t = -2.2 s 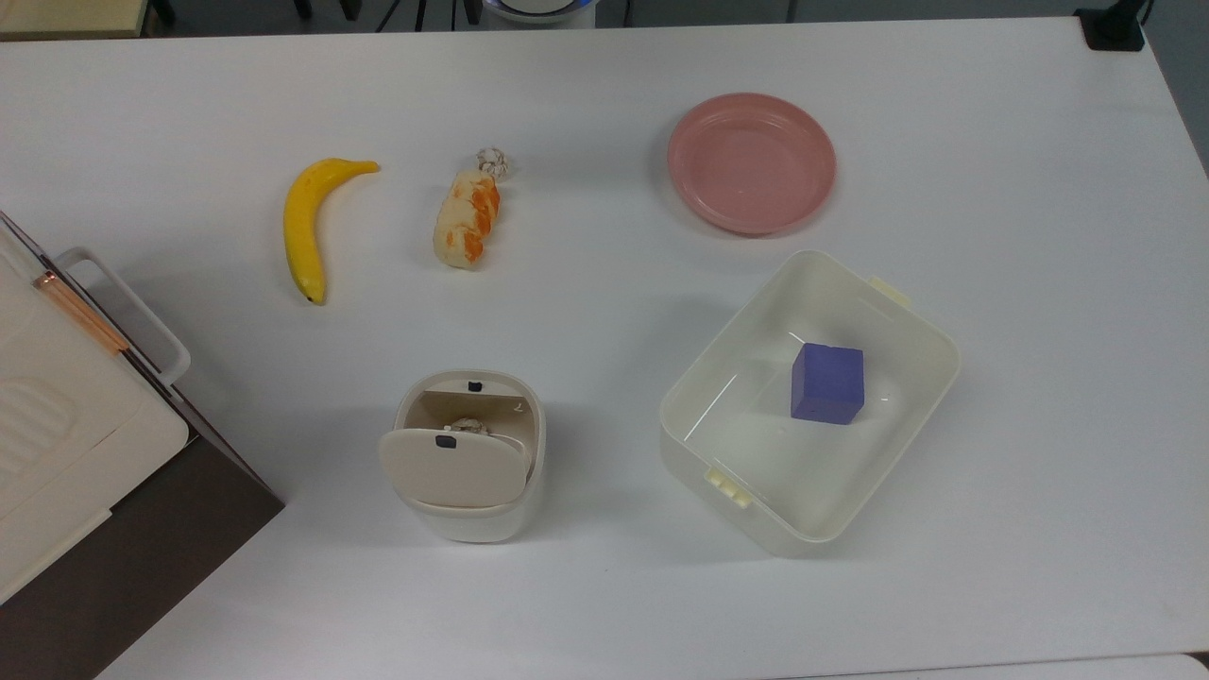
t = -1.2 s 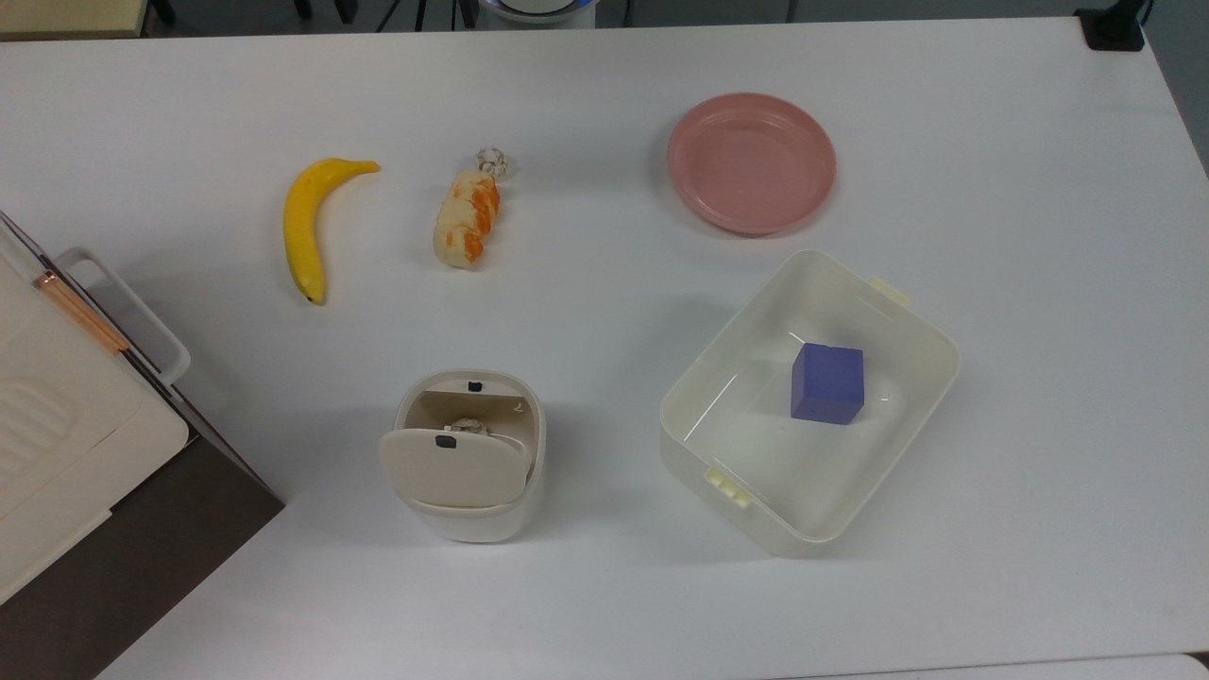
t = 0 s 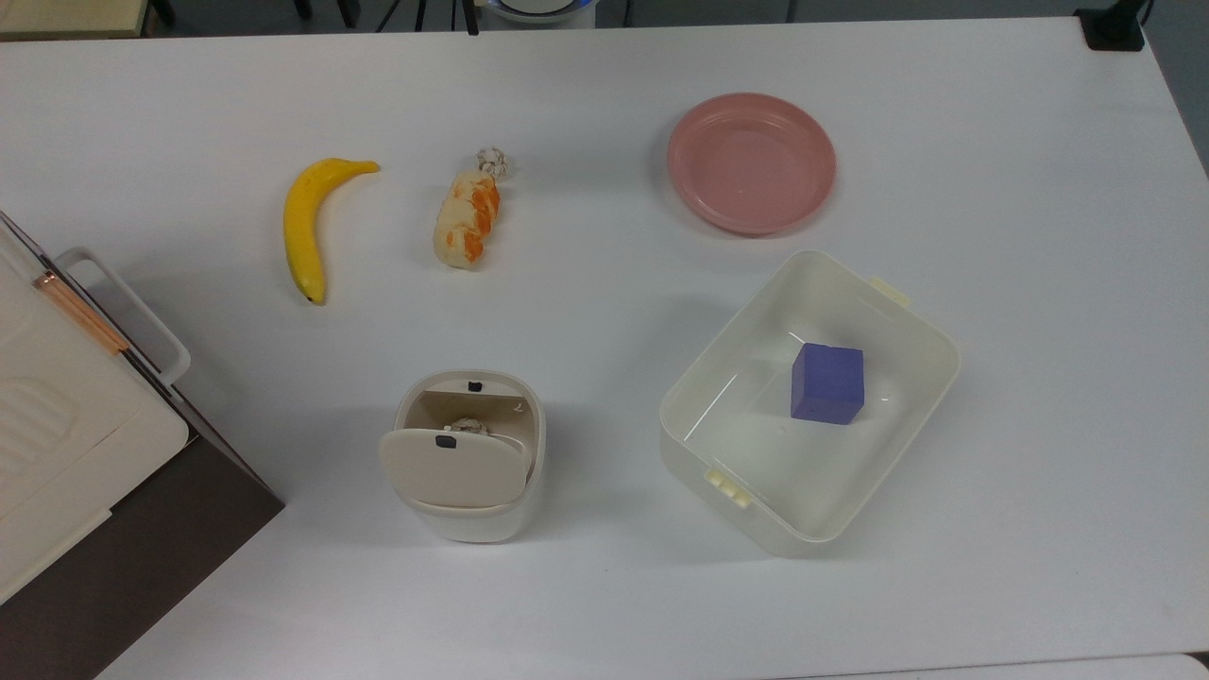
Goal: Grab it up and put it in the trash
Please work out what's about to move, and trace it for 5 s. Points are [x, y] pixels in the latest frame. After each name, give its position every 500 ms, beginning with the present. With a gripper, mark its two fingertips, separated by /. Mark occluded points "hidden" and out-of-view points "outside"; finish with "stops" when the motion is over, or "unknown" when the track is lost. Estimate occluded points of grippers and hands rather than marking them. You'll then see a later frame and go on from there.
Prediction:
crumpled paper ball: [493, 162] [493, 162] [493, 162] [493, 162] [493, 162] [493, 162] [493, 162] [493, 162] hidden hidden [450, 164]
gripper: [358, 21]/[468, 28] [360, 15]/[469, 17] [356, 36]/[461, 29] [410, 61]/[503, 45] [430, 96]/[514, 79] [448, 117]/[524, 98] [447, 138]/[518, 119] [446, 163]/[515, 146] [465, 164]/[495, 157] [475, 164]/[485, 162] [452, 159]/[463, 157]

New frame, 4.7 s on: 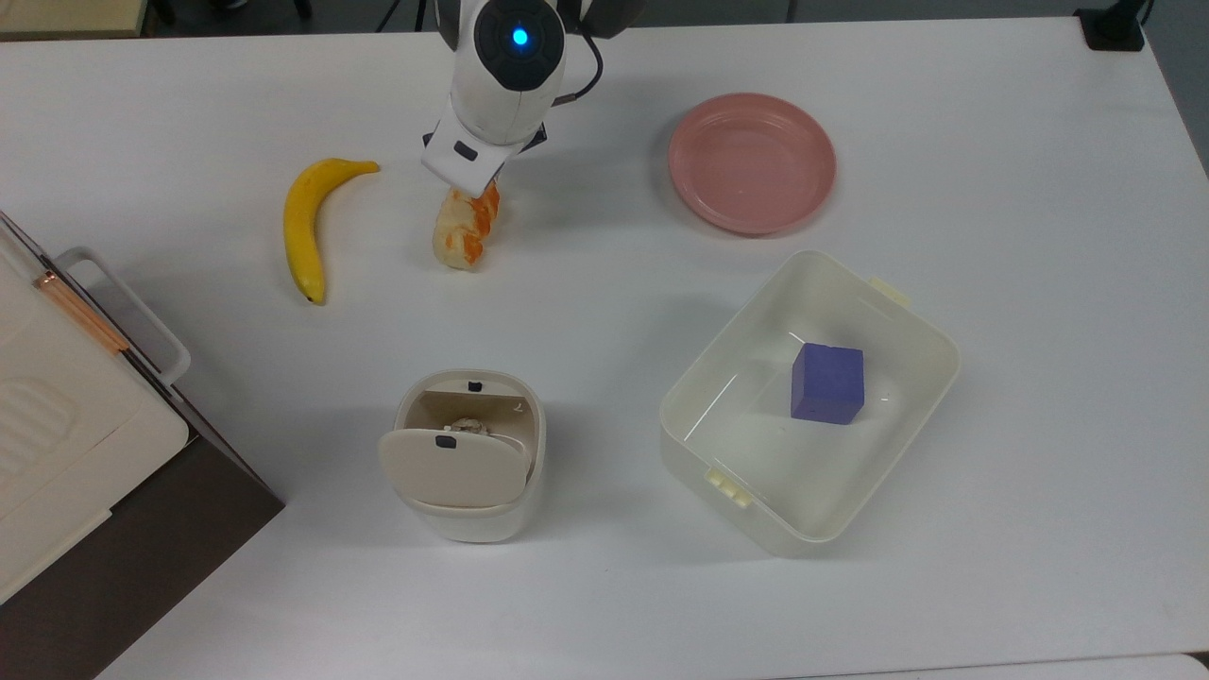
crumpled paper ball: hidden [450, 164] [440, 235] [427, 339] [439, 411] hidden hidden hidden hidden hidden hidden
gripper: [474, 165]/[484, 163] [439, 152]/[452, 150] [435, 205]/[449, 205] [429, 325]/[443, 328] [438, 407]/[451, 411] [446, 425]/[469, 432] [408, 404]/[498, 431] [366, 282]/[466, 317] [359, 61]/[470, 85] outside outside

